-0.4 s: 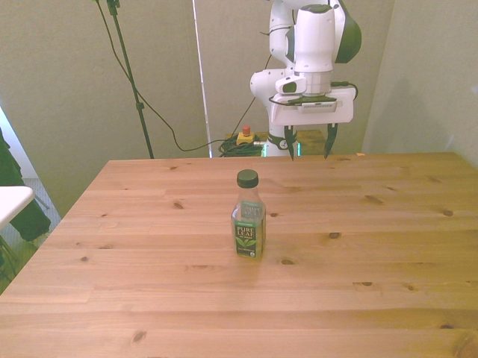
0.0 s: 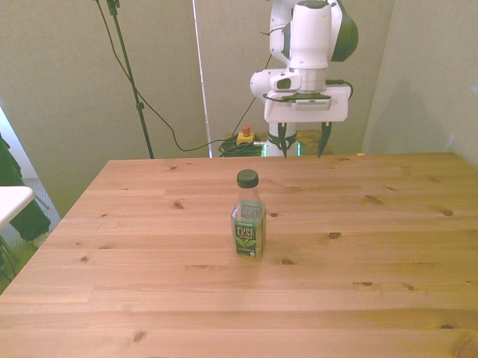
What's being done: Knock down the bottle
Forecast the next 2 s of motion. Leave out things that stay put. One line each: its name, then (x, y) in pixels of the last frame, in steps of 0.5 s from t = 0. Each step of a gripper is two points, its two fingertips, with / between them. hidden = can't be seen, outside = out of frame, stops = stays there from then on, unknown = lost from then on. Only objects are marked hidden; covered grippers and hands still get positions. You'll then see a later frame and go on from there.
robot gripper: (285, 158)/(319, 157) (252, 165)/(276, 167) (254, 177)/(264, 179) (245, 192)/(250, 193) (239, 201)/(242, 201)

